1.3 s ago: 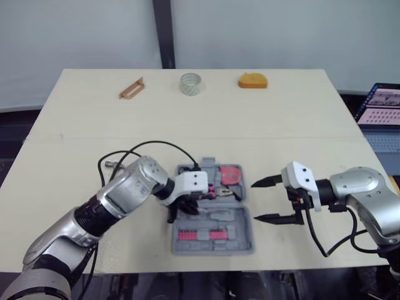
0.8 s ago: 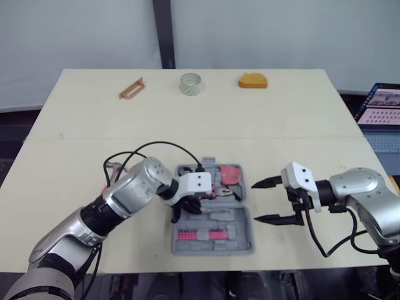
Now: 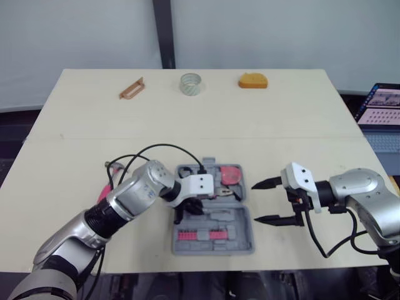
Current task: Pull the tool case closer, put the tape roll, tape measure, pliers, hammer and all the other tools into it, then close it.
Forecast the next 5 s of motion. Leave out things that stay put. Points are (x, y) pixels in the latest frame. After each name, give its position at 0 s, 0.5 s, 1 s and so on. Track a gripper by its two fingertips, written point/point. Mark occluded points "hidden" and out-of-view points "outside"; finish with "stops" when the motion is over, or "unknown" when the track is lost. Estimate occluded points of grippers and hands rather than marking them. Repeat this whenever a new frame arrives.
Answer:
left gripper: (202, 208)/(204, 214) (204, 207)/(206, 212) (206, 207)/(207, 211) (208, 207)/(209, 210) (207, 209)/(208, 212) (207, 209)/(208, 212) (208, 210)/(209, 213) (210, 212)/(210, 215) (211, 212)/(212, 216) stops

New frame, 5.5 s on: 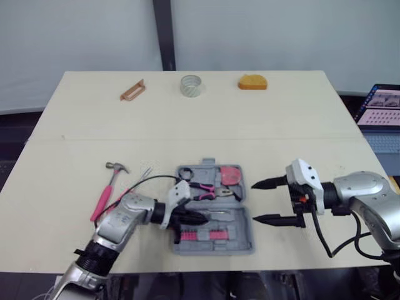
left gripper: (207, 218)/(208, 221) (139, 182)/(152, 201) (58, 193)/(84, 199) (32, 194)/(63, 197) (58, 187)/(84, 196) (93, 183)/(116, 192) (100, 177)/(122, 182) (102, 176)/(124, 180) (99, 177)/(121, 182) (99, 176)/(120, 181) (102, 174)/(123, 179)
right gripper: (251, 187)/(252, 218) (289, 178)/(281, 197) (312, 174)/(297, 187) (316, 171)/(300, 182) (296, 165)/(283, 182) (251, 159)/(245, 184) (234, 159)/(227, 186) (230, 159)/(223, 186) stops

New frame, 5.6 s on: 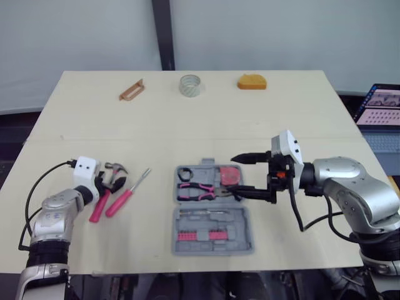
pink-handled hammer: (106, 192) (109, 189) (113, 186) (117, 182) (146, 199) (163, 208) (182, 213) (197, 216) (208, 219) (209, 220) (211, 221)
left gripper: (105, 172)/(126, 177) (118, 172)/(133, 177) (131, 172)/(140, 176) (144, 172)/(146, 176) (173, 194)/(175, 199) (189, 206)/(190, 211) (209, 211)/(210, 217) (224, 215)/(224, 221) (233, 218)/(233, 224) stops
right gripper: (230, 159)/(225, 189) (234, 165)/(230, 194) (238, 171)/(235, 200) (242, 176)/(241, 206) (249, 185)/(252, 216) (251, 188)/(255, 219) (251, 189)/(256, 220) (254, 191)/(259, 221) (259, 194)/(264, 224) (262, 194)/(267, 224) (264, 195)/(270, 225)

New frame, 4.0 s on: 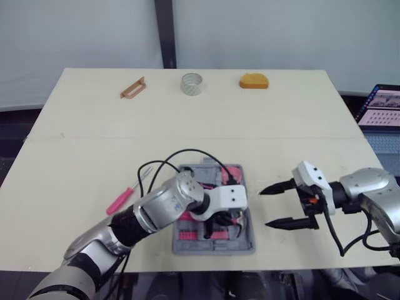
left gripper: (233, 218)/(233, 224) (233, 219)/(234, 225) (233, 220)/(234, 226) (234, 221)/(235, 226) (235, 221)/(236, 226) (236, 220)/(237, 227) (241, 215)/(241, 234) (227, 200)/(230, 222) (217, 204)/(220, 214) (216, 215)/(217, 218) (215, 217)/(216, 220)
right gripper: (259, 194)/(264, 224) (262, 194)/(267, 224) (264, 195)/(270, 225) stops

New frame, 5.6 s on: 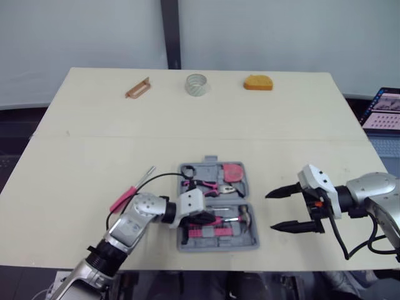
left gripper: (215, 217)/(216, 221) (215, 217)/(216, 221) (215, 218)/(216, 221) (214, 220)/(215, 223) (214, 222)/(214, 226) (158, 182)/(169, 204) (63, 195)/(86, 205) (52, 196)/(76, 205) (78, 190)/(98, 203) (114, 185)/(128, 201) (120, 186)/(133, 199)
right gripper: (265, 197)/(270, 227) (265, 197)/(270, 227) (265, 197)/(270, 227) (265, 197)/(270, 227) (266, 197)/(271, 227) (283, 178)/(279, 201) (302, 176)/(291, 192) (306, 177)/(293, 193) (281, 173)/(274, 195) (240, 168)/(243, 201) (235, 168)/(239, 202)

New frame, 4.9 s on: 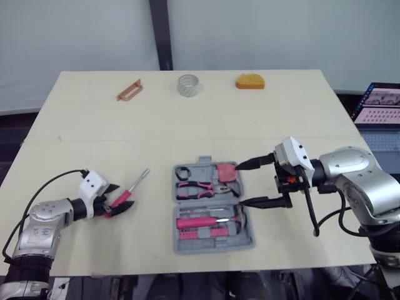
pink-handled screwdriver: (127, 194) (124, 189) (148, 202) (173, 216) (198, 229) (203, 234) (208, 239) (211, 242) (214, 242) stops
left gripper: (120, 186)/(134, 201) (121, 187)/(127, 193) (144, 199)/(148, 207) (166, 211)/(170, 221) (189, 223)/(191, 235) (195, 228)/(198, 240) (200, 233)/(203, 246) (202, 236)/(206, 249) (205, 235)/(208, 248) (206, 235)/(210, 247) (209, 232)/(213, 253)
right gripper: (235, 168)/(239, 202) (235, 167)/(238, 202) (243, 176)/(247, 209) (251, 184)/(256, 216) (259, 192)/(264, 223) (259, 195)/(265, 227) (259, 197)/(265, 228) stops

